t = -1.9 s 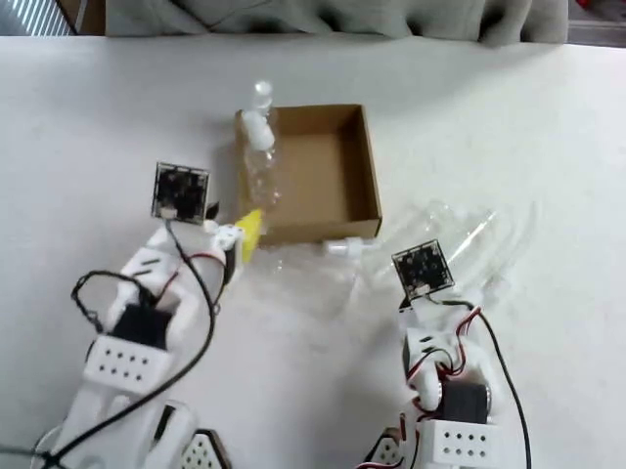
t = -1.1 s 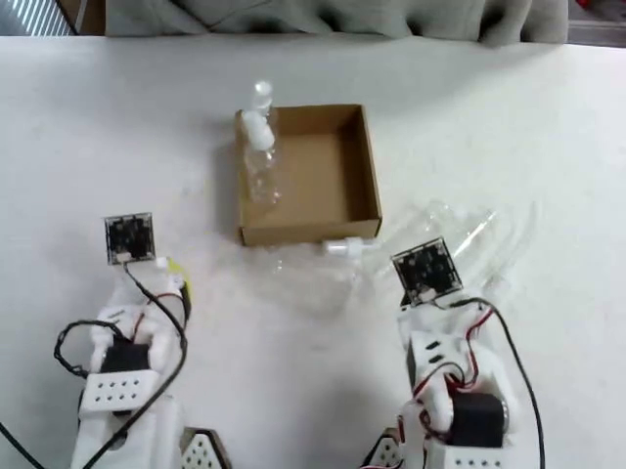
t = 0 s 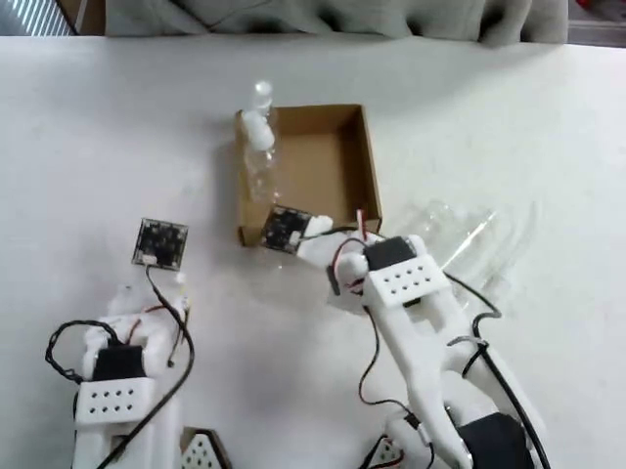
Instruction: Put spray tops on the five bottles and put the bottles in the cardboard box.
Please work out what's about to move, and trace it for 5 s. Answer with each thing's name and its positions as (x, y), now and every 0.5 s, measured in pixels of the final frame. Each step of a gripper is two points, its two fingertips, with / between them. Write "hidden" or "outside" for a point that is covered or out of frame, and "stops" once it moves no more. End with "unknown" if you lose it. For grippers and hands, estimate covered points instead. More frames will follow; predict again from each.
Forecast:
clear plastic bottle: (304, 278) (302, 277) (294, 281) (287, 290) (284, 293) (284, 293) (284, 293) (284, 293) (281, 294) (267, 299) (248, 304)
left gripper: (168, 291)/(182, 291) (168, 291)/(182, 291) (168, 291)/(182, 291) (168, 291)/(182, 291) (171, 284)/(187, 284) (191, 274)/(216, 275) (222, 265)/(261, 269) (248, 261)/(298, 266) (255, 271)/(303, 275) (251, 272)/(296, 276) (236, 278)/(283, 288)
right gripper: (327, 278)/(342, 258) (335, 270)/(356, 248) (324, 283)/(338, 263) (317, 287)/(333, 266) (381, 294)/(399, 279) (431, 303)/(451, 293) (441, 312)/(462, 305) (450, 319)/(471, 315) stops

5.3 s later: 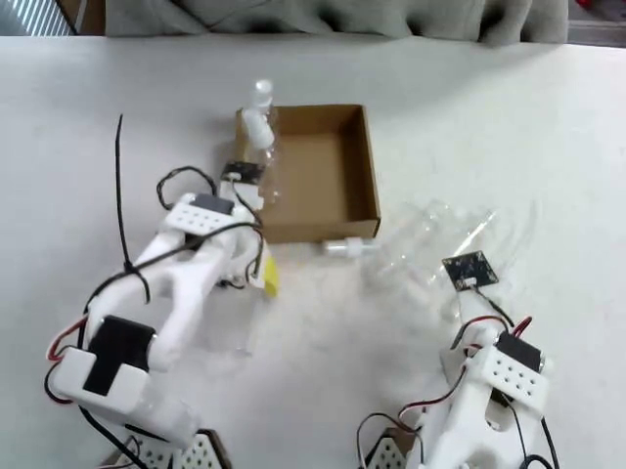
clear plastic bottle: (237, 307) (237, 307) (237, 307) (236, 307) (231, 305) (219, 301) (206, 297) (192, 291) (177, 283) stops
left gripper: (228, 281)/(275, 295) (227, 279)/(274, 292) (231, 281)/(282, 287) (230, 280)/(278, 297) (234, 274)/(280, 290) (221, 270)/(265, 287) (209, 266)/(251, 283) (193, 260)/(236, 274) (176, 251)/(221, 263) stops
right gripper: (450, 319)/(471, 315) (450, 319)/(471, 315) (450, 319)/(471, 315) (450, 319)/(471, 315) (450, 319)/(471, 315) (442, 306)/(463, 299) (434, 293)/(454, 284) (408, 277)/(429, 265) (370, 257)/(392, 243) stops

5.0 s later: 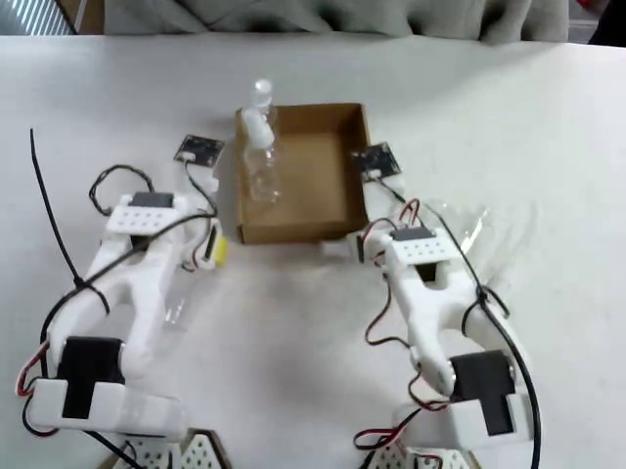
white spray top: (347, 247) (337, 249) (334, 251) (345, 270) (363, 301) (381, 332) hidden hidden hidden hidden hidden
clear plastic bottle: (411, 243) (411, 240) (421, 243) (430, 247) (433, 250) (436, 254) stops
clear plastic bottle: (457, 247) (454, 245) (463, 249) (470, 252) (473, 254) (476, 256) stops
right gripper: (371, 254)/(396, 245) (369, 252)/(394, 243) (390, 249)/(415, 242) (403, 258)/(425, 249) (403, 278)/(418, 262) (403, 298)/(412, 276) (403, 315)/(400, 294) (399, 332)/(387, 312) (393, 336)/(385, 319) (380, 319)/(381, 302) (364, 267)/(380, 253)

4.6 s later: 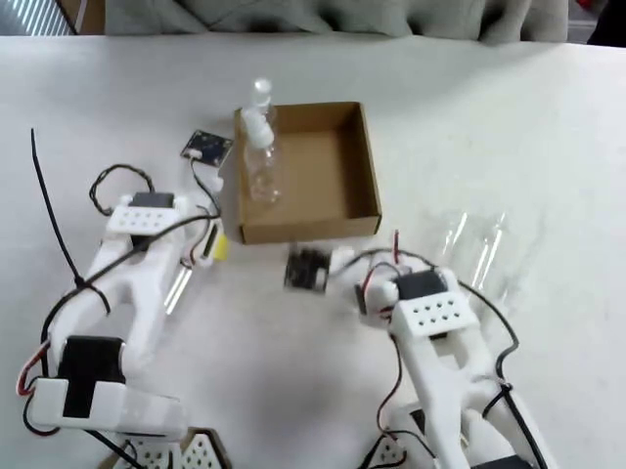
clear plastic bottle: (172, 279) (168, 274) (166, 261) (169, 231) (186, 215) (220, 235) (233, 243) stops
white spray top: hidden hidden (376, 199) (393, 172) (371, 168) (314, 184) (290, 193) (289, 200) (284, 205) (276, 208) (260, 201)
left gripper: (179, 243)/(223, 261) (174, 243)/(221, 259) (168, 231)/(221, 245) (162, 199)/(220, 207) (174, 181)/(229, 191) (213, 198)/(262, 216) (229, 205)/(275, 227) (229, 206)/(276, 228) (229, 206)/(276, 226) stops
right gripper: (377, 315)/(380, 297) (361, 255)/(380, 241) (360, 197)/(388, 188) (368, 153)/(397, 147) (339, 145)/(365, 138) (279, 166)/(304, 155) (254, 178)/(278, 165) (255, 186)/(278, 173) (252, 192)/(275, 180) (246, 196)/(268, 186) (240, 201)/(286, 182)

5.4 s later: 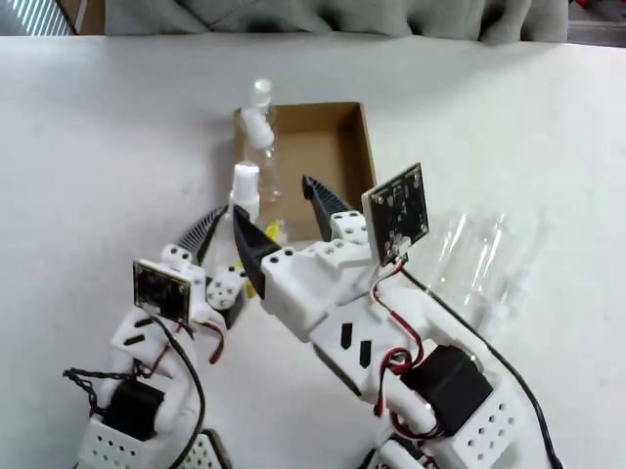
clear plastic bottle: (233, 243) (233, 243) (233, 243) (225, 241) (218, 238) (210, 235) (215, 225) (228, 226) (229, 235) (230, 237) (232, 215)
white spray top: (246, 193) (246, 194) (246, 195) (236, 191) (225, 187) (214, 183) (209, 167) (227, 165) (222, 181) (220, 188) (225, 164)
left gripper: (229, 204)/(278, 222) (229, 204)/(278, 222) (229, 204)/(278, 222) (218, 202)/(269, 216) (208, 200)/(260, 211) (198, 198)/(250, 205) (197, 184)/(255, 190) (213, 188)/(271, 195) (208, 196)/(271, 203) (206, 196)/(271, 202) (211, 173)/(272, 178)
right gripper: (235, 205)/(304, 176) (240, 192)/(253, 185) (269, 155)/(276, 153) (274, 196)/(281, 193) (279, 237)/(287, 233) (285, 278)/(292, 273) (240, 308)/(246, 302) (228, 308)/(239, 295) (236, 297)/(247, 284) (261, 286)/(268, 278) (305, 293)/(312, 288)

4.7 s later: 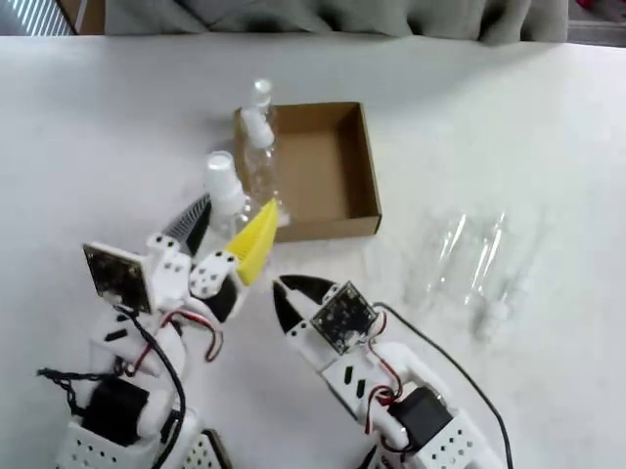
clear plastic bottle: (233, 234) (231, 202) (239, 185) (249, 181) (255, 181) (252, 188) (252, 190) (253, 195) (254, 200) (255, 205) (254, 205)
white spray top: (225, 186) (224, 149) (235, 134) (248, 132) (256, 133) (254, 142) (256, 146) (257, 153) (258, 159) (260, 167) (252, 164)
left gripper: (210, 193)/(275, 199) (212, 160)/(271, 163) (222, 147)/(276, 148) (235, 148)/(284, 148) (243, 149)/(288, 149) (241, 156)/(285, 157) (242, 156)/(285, 160) (242, 162)/(289, 168) (242, 167)/(293, 176) (243, 174)/(298, 188) (233, 183)/(291, 194)
right gripper: (274, 281)/(280, 277) (326, 300)/(333, 295) (351, 307)/(358, 303) stops

